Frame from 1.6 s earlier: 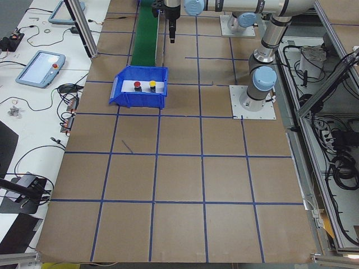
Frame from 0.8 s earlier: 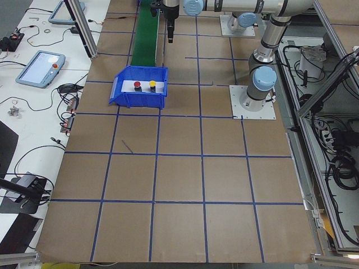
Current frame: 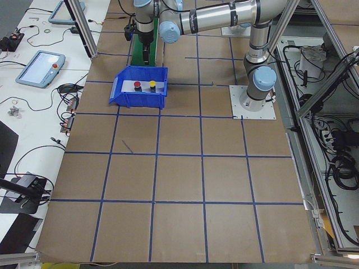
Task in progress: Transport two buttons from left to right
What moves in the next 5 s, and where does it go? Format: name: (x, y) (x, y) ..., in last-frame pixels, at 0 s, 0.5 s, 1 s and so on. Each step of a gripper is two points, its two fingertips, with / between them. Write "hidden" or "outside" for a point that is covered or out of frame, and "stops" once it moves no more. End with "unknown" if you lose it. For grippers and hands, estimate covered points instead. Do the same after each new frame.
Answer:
yellow push button: (153, 86) (153, 86) (153, 86) (153, 86) (151, 82) (148, 74) (143, 61) (142, 55) (144, 55) (144, 57) (145, 59)
robot's left gripper: (147, 69)/(148, 57) (152, 84)/(153, 73) (152, 90)/(153, 80) (151, 90)/(152, 81) (150, 88)/(151, 83) (146, 77)/(146, 72) (139, 59)/(139, 54) (140, 54)/(140, 49) (144, 60)/(144, 56) (144, 61)/(144, 57) (143, 60)/(143, 50)

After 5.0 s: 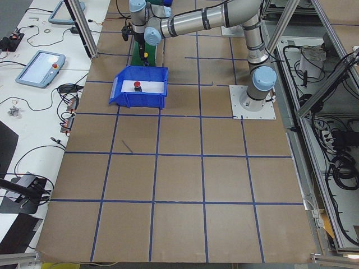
yellow push button: (145, 59) (146, 57) (146, 56) (146, 55) hidden hidden hidden (146, 49) (146, 48) stops
red push button: (137, 87) (137, 87) (137, 87) (137, 87) (137, 87) (137, 84) (137, 80) (137, 76) (140, 71) (144, 59) (145, 54)
robot's left gripper: (143, 59)/(143, 49) (139, 63)/(140, 52) (139, 81)/(140, 69) (137, 87)/(139, 75) (137, 90)/(139, 80) (137, 90)/(138, 82) (136, 87)/(137, 82) (138, 76)/(139, 71) (139, 73)/(140, 68) (143, 59)/(143, 54) (147, 54)/(146, 49)

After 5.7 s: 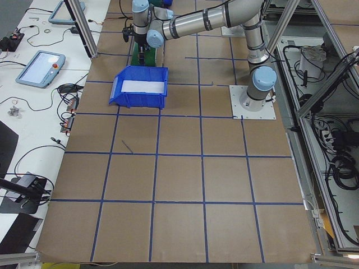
yellow push button: (146, 44) hidden hidden hidden (147, 38) (148, 37) (148, 36) (148, 35) (148, 34) stops
red push button: (142, 58) (142, 60) (142, 59) (142, 58) (142, 58) (143, 57) (143, 55) (143, 54) (143, 53) stops
robot's left gripper: (142, 61)/(141, 56) (142, 62)/(142, 57) (143, 62)/(143, 57) (143, 60)/(142, 50) (156, 46)/(156, 35) (179, 44)/(178, 34) (182, 44)/(181, 33) (178, 44)/(177, 33) (176, 49)/(175, 38) (175, 49)/(174, 38) (171, 43)/(168, 32)

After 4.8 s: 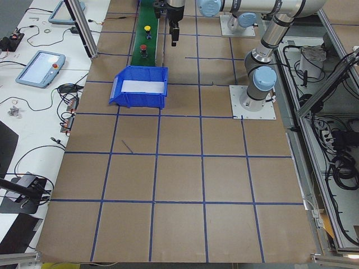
yellow push button: (148, 32) (148, 31) (148, 30) (148, 29) (149, 28) (149, 27) (149, 25) (149, 24) (149, 23) stops
red push button: (144, 51) (144, 50) (144, 49) (144, 47) (144, 46) (144, 44) (145, 43) (145, 42) (145, 40) stops
robot's left gripper: (173, 46)/(170, 35) (169, 42)/(166, 31) (168, 41)/(165, 31) (168, 42)/(165, 31) (169, 42)/(166, 31) (168, 46)/(166, 36) (167, 44)/(165, 35) (165, 43)/(164, 33) (167, 46)/(166, 35) stops

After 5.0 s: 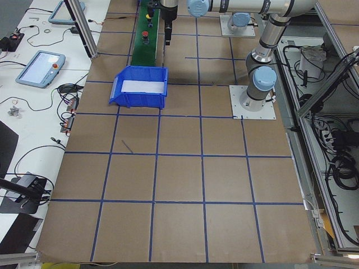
yellow push button: (149, 20) (150, 19) (150, 18) (150, 17) (150, 16) (150, 14) (150, 13) (150, 12) (151, 11) stops
red push button: (145, 38) (146, 36) (146, 35) (146, 34) (146, 33) (146, 31) (146, 30) (146, 28) (147, 27) stops
robot's right gripper: outside outside outside (151, 1)/outside (151, 3)/outside (151, 5)/outside (151, 5)/outside (150, 6)/outside (150, 8)/(150, 2) (151, 12)/(151, 6) (151, 11)/(151, 9)

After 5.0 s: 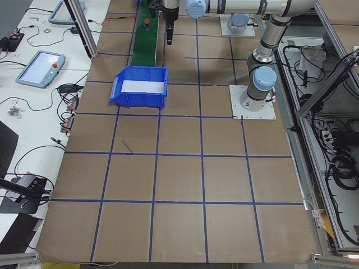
red push button: (147, 25) (147, 23) (148, 22) (148, 21) (148, 20) (148, 18) (148, 17) (148, 16) (148, 14) stops
robot's right gripper: (151, 11)/(151, 9) (150, 3)/outside outside outside outside outside outside outside outside outside (148, 4)/outside

